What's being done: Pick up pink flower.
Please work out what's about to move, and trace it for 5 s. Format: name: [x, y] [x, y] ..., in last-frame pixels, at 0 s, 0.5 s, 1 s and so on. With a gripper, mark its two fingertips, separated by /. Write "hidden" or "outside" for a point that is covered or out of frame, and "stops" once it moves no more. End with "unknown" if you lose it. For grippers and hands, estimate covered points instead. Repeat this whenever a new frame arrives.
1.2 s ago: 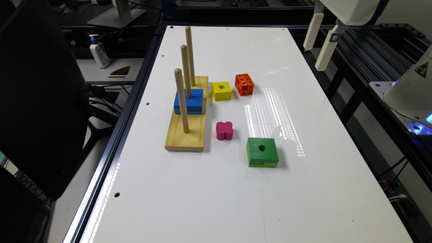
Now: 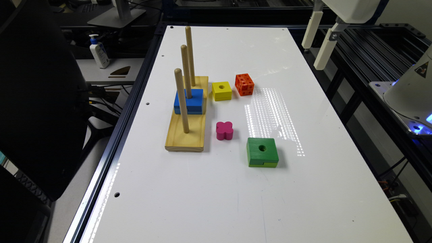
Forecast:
robot gripper: [306, 47]/[319, 69] [304, 48]/[317, 70] [290, 54]/[301, 78] [276, 61]/[286, 87] [267, 65]/[275, 92] [256, 68]/[263, 95] [246, 70]/[251, 97] [241, 72]/[247, 100] [239, 82]/[244, 110] [232, 93]/[236, 120] [231, 99]/[234, 127]

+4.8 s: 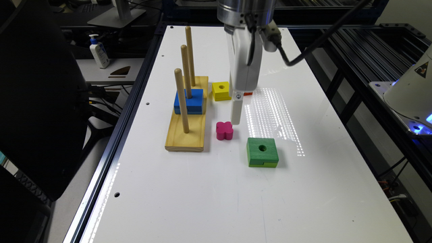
pink flower block: [225, 130] [225, 130] [225, 130] [225, 130] [225, 130] [225, 130] [224, 130] [223, 126] [223, 113] [227, 93] [228, 79]
robot gripper: [232, 97]/[235, 124] [230, 104]/[234, 132] [227, 111]/[229, 139] [223, 114]/[224, 141] [222, 117]/[223, 145] [223, 122]/[223, 149] [223, 131]/[223, 142] [222, 126]/[222, 138] [222, 115]/[222, 126] [225, 95]/[225, 106] [227, 81]/[227, 93]

